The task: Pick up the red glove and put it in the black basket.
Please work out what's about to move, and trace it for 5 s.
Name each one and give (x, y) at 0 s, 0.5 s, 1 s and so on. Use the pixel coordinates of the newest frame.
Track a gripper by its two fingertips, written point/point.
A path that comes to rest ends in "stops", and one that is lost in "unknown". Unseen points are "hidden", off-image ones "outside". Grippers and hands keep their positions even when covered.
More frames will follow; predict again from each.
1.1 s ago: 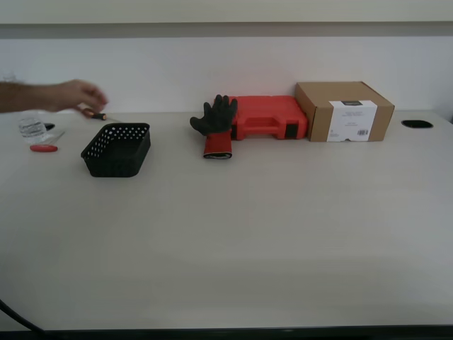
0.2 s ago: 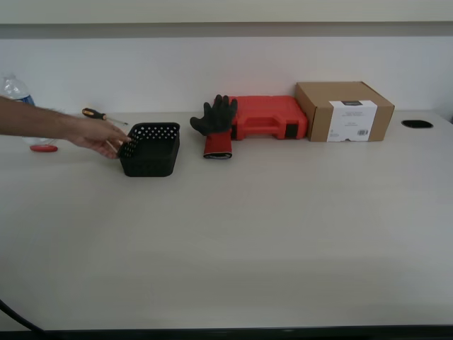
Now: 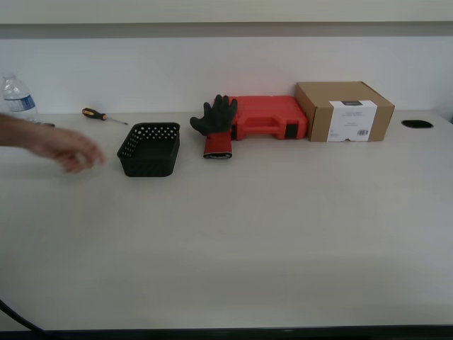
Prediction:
robot's left gripper: outside outside outside (161, 44)/(161, 44) (213, 89)/(213, 89) (193, 110)/(214, 108) (215, 106)/(228, 103) (207, 106)/(222, 105) (206, 133)/(221, 133) (218, 148)/(222, 148) (225, 131)/(225, 131)

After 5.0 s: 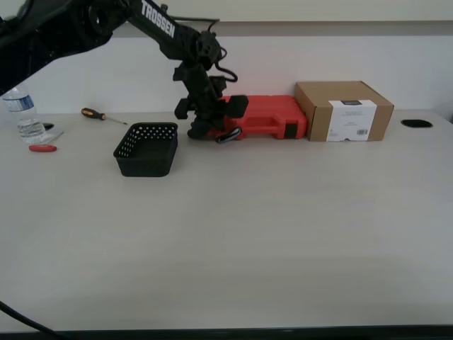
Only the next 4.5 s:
red and black glove: (213, 123) (191, 75) (156, 100) (142, 132) (147, 140) (152, 135) stops
robot's left gripper: (226, 125)/(226, 125) (200, 45)/(200, 45) (156, 65)/(156, 65) (152, 119)/(152, 119) (157, 151)/(157, 151) (153, 114)/(173, 112) (161, 12)/(161, 12) outside stops

